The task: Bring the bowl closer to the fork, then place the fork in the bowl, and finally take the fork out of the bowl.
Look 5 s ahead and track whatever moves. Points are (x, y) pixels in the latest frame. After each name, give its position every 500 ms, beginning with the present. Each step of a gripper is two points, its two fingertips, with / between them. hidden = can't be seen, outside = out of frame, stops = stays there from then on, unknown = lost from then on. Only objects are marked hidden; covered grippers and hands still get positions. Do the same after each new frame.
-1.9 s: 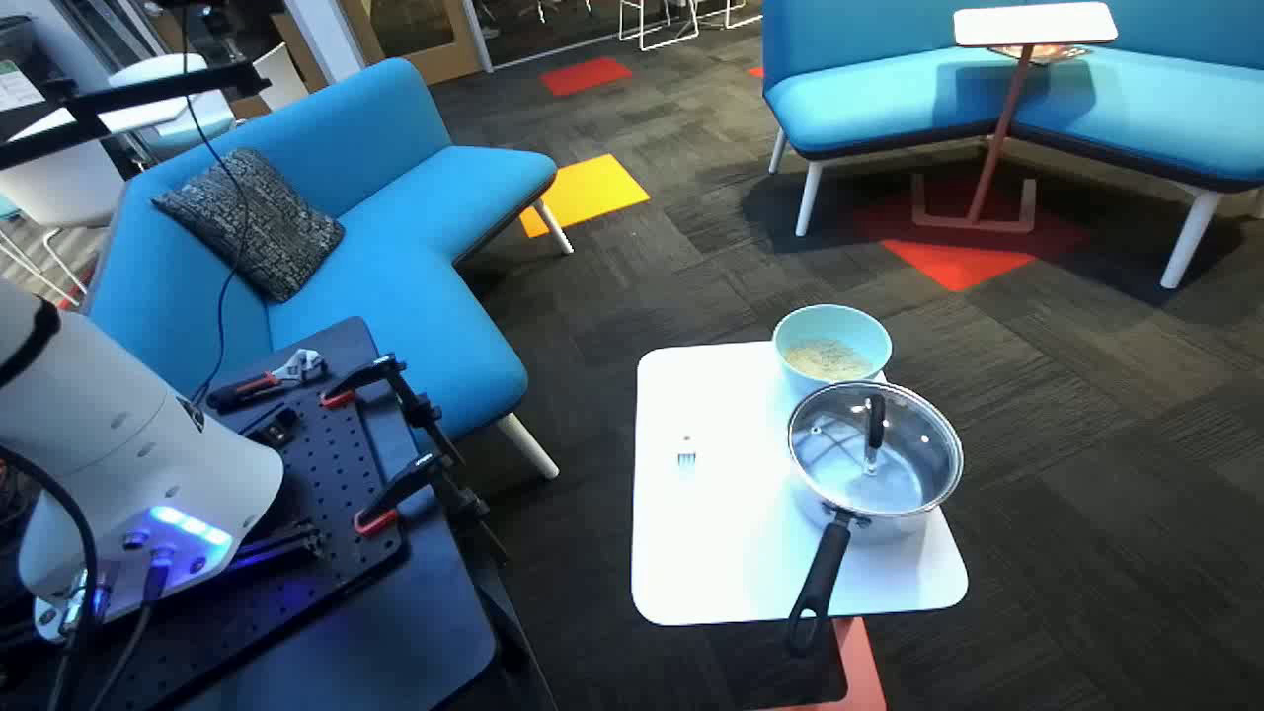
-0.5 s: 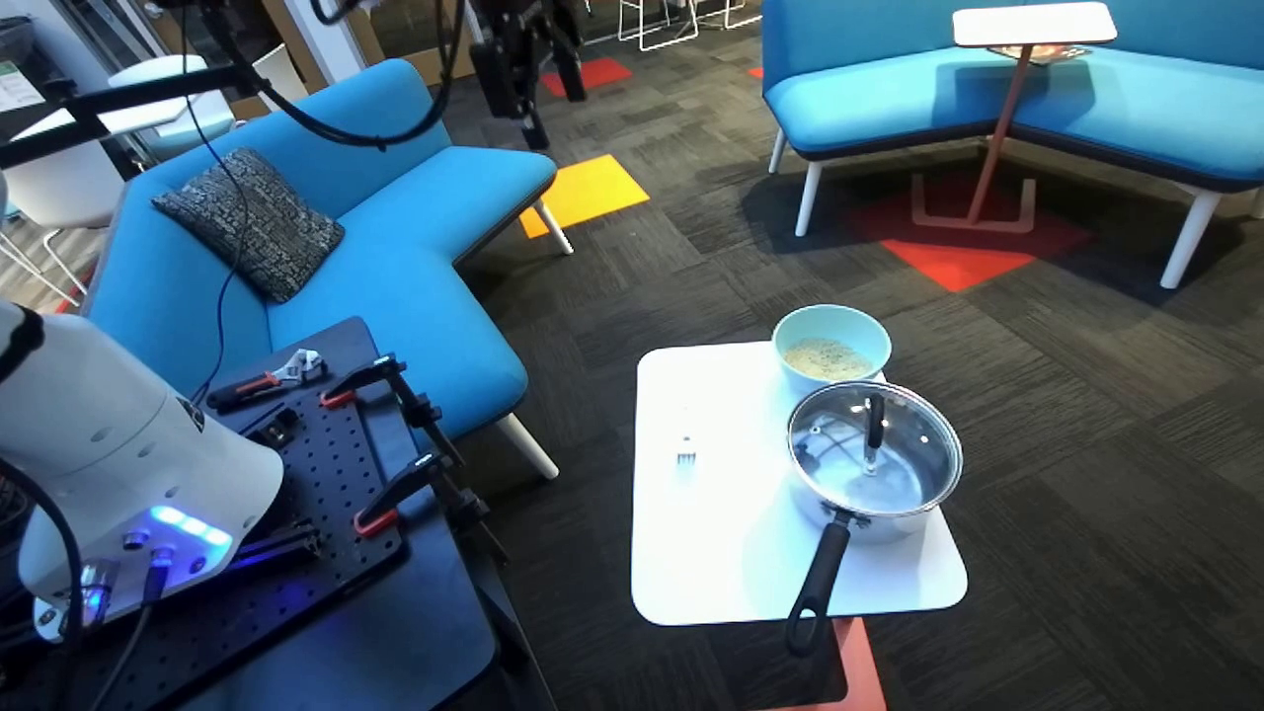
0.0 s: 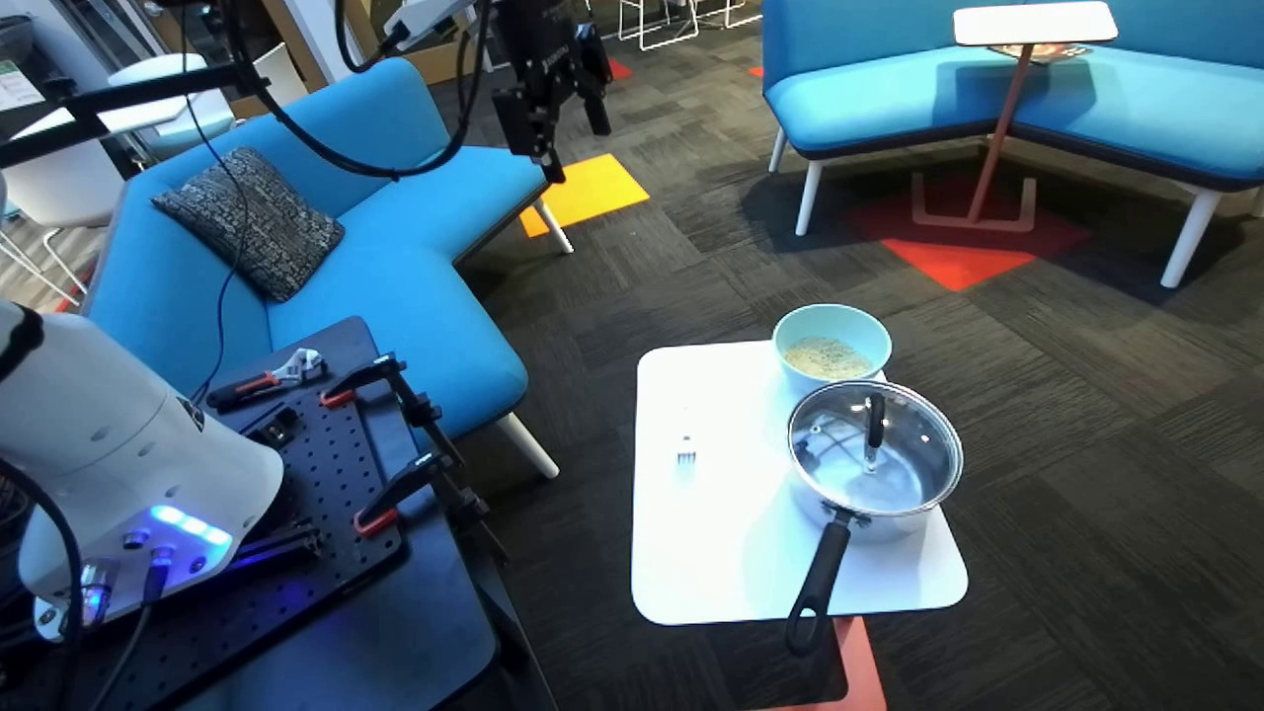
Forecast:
light blue bowl with oats: (829, 352) (829, 352) (829, 352) (829, 352) (829, 352) (829, 352) (829, 352) (839, 354) (845, 355) (828, 346) (780, 355)
gripper: (563, 179)/(603, 133) (636, 218)/(692, 178) (713, 293)/(775, 268) (740, 336)/(805, 321) (736, 343)/(800, 330) (736, 359)/(799, 347) (765, 359)/(806, 350) (786, 355)/(791, 353) (788, 354)/(791, 353) (771, 345)/(774, 345) (726, 356)/(729, 355)

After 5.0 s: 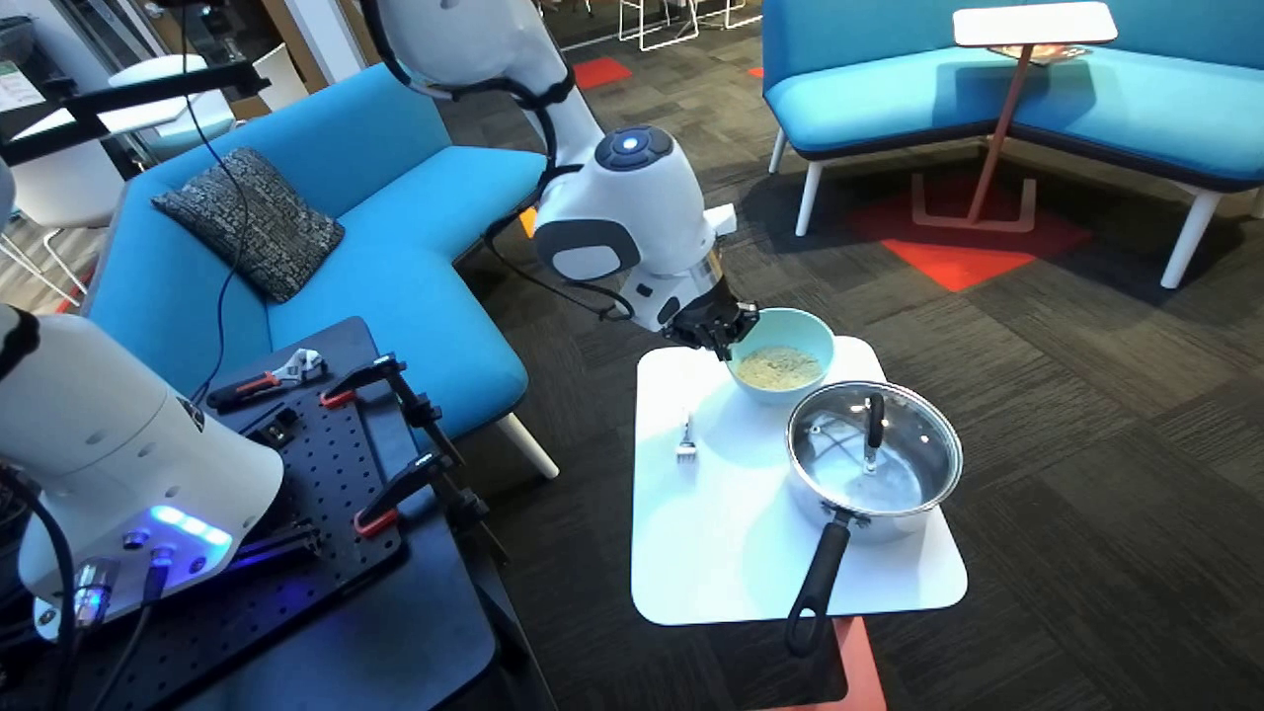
light blue bowl with oats: (780, 355) (745, 376) (743, 384) stops
gripper: (726, 356)/(729, 355) (690, 374)/(693, 373) (685, 387)/(688, 387) (676, 389)/(694, 387) (657, 378)/(711, 368) (630, 344)/(691, 322) (588, 317)/(647, 290) (585, 338)/(641, 311) (608, 360)/(660, 332) (643, 369)/(690, 339) (653, 382)/(700, 352)

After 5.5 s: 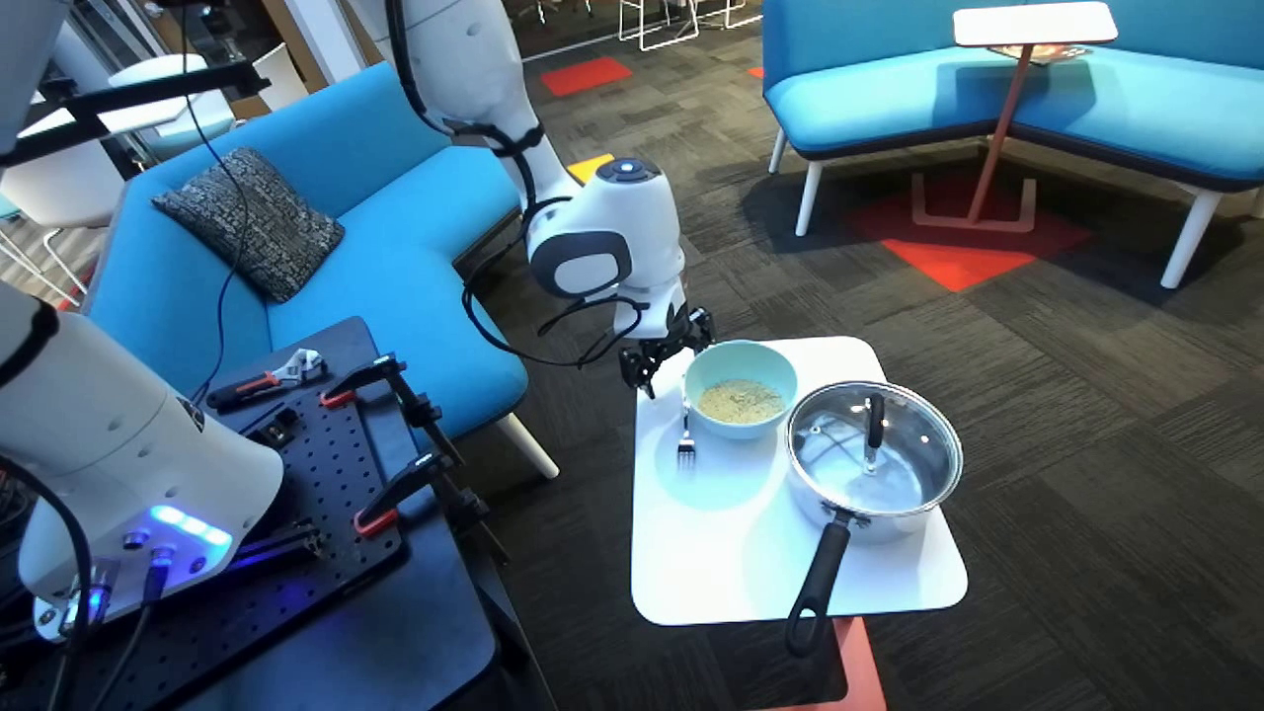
silver fork: (687, 423) (699, 418) (710, 413) (718, 409) (710, 408) (686, 399) (673, 373) (688, 333) (703, 294) (718, 299) (733, 312)
gripper: (655, 394)/(700, 365) (663, 401)/(709, 374) (685, 393)/(709, 378) (696, 384)/(706, 379) (690, 384)/(700, 379) (669, 372)/(680, 368) (650, 336)/(661, 334) (649, 283)/(661, 281) (692, 235)/(706, 233) (710, 237)/(724, 234) (728, 241)/(742, 239)

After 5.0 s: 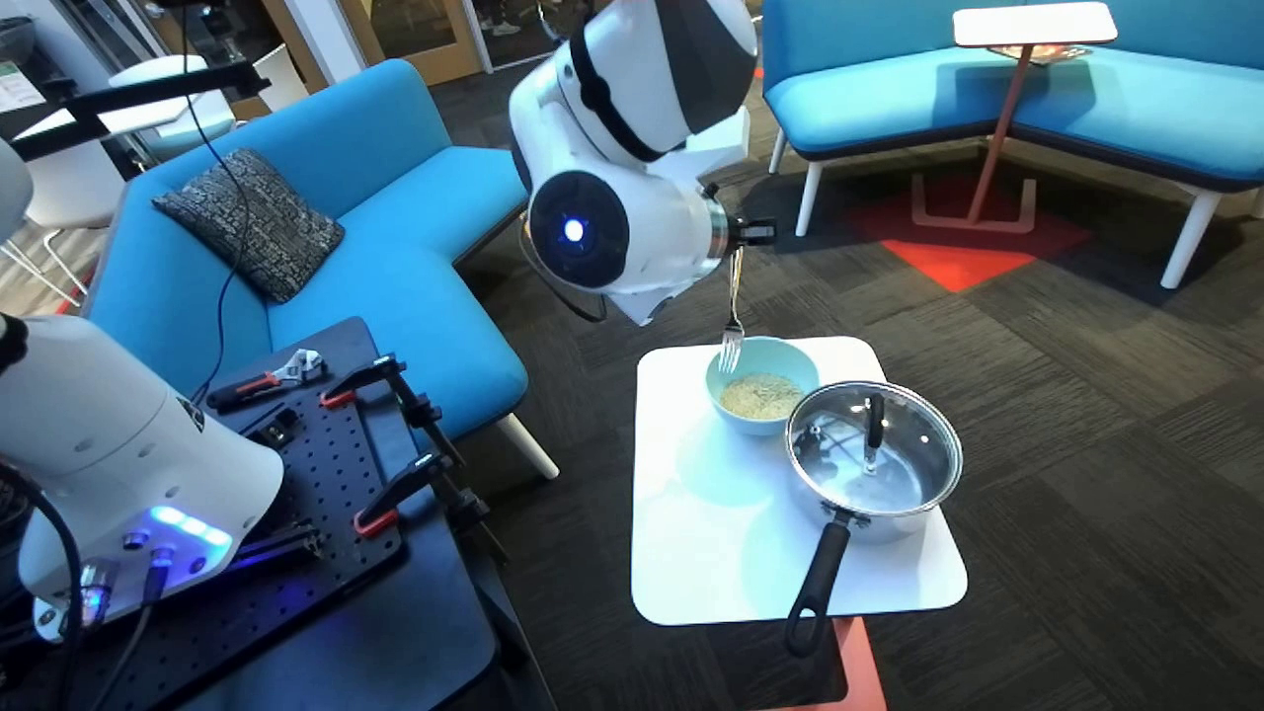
silver fork: (733, 312) (760, 331) (780, 348) (787, 359) (794, 356) (801, 352) (798, 355) (791, 357) (787, 363) (790, 373) (792, 372)
gripper: (728, 241)/(742, 239) (764, 257)/(778, 258) (788, 271)/(802, 273) (795, 299)/(808, 302) (806, 307)/(821, 310) (810, 285)/(824, 288) (807, 285)/(821, 288) (801, 289)/(815, 292) (789, 295)/(803, 297) (791, 309)/(805, 313) (802, 313)/(816, 317)

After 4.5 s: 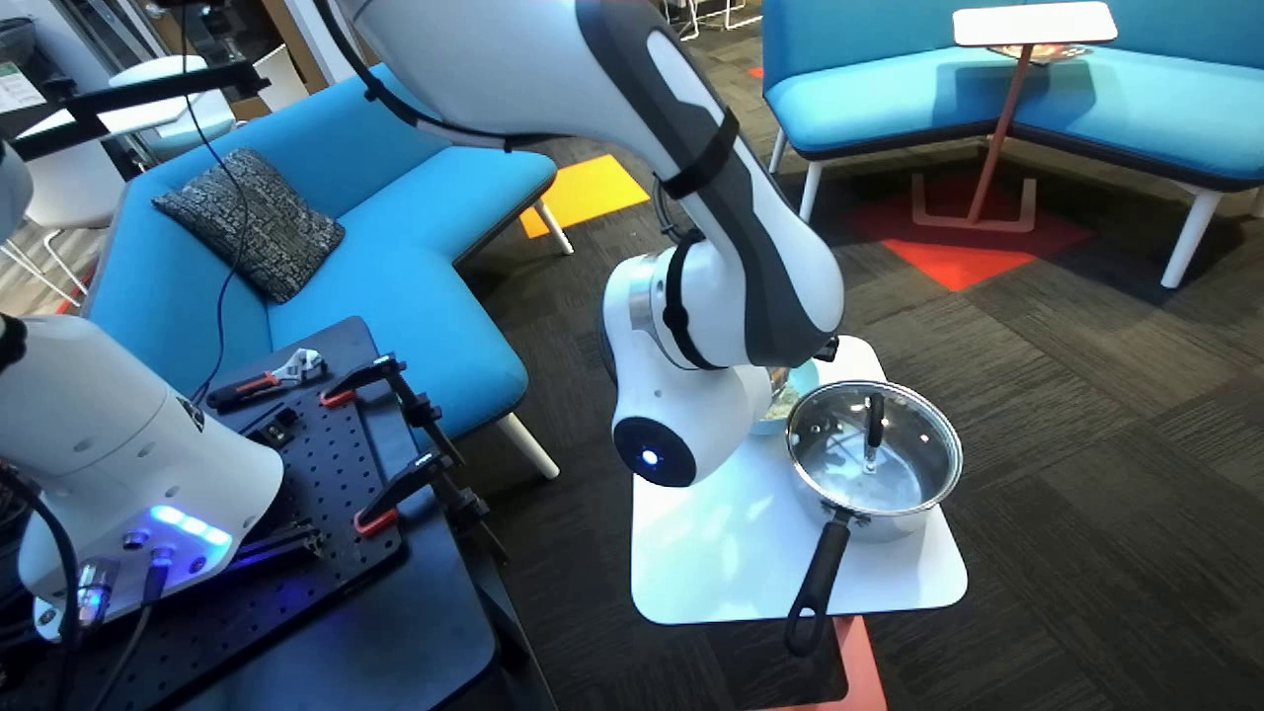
gripper: (793, 310)/(806, 314) (802, 313)/(817, 316) (801, 294)/(816, 297) (785, 296)/(799, 298) (767, 315)/(790, 313) (743, 323)/(801, 312) (735, 328)/(798, 297) (728, 327)/(790, 295) (740, 312)/(808, 297) (755, 309)/(820, 311) (768, 314)/(831, 322)

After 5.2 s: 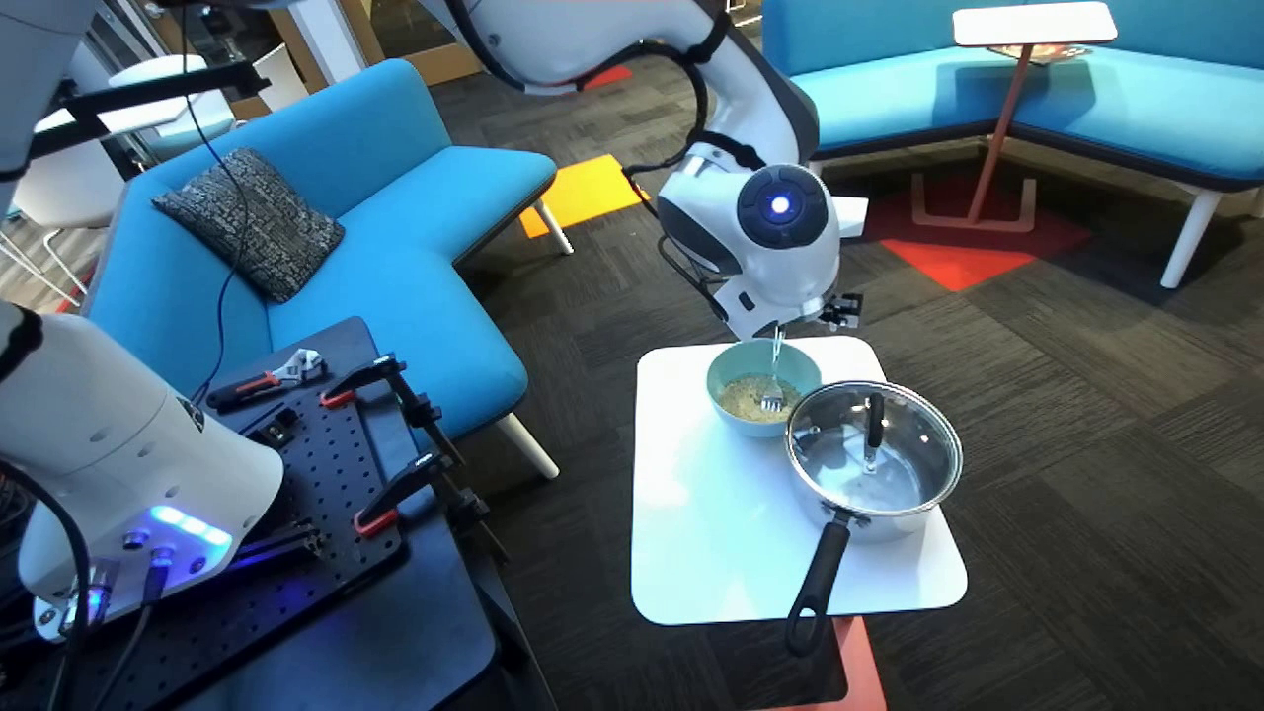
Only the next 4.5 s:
silver fork: (776, 361) (791, 363) (802, 363) stops
gripper: (776, 318)/(832, 325) (800, 326)/(822, 329) (814, 327)/(818, 327) (839, 290)/(844, 291) (826, 273)/(839, 273) (778, 300)/(831, 298) (761, 319)/(830, 322) (774, 334)/(819, 339) (799, 339)/(806, 340) (802, 338)/(806, 339)

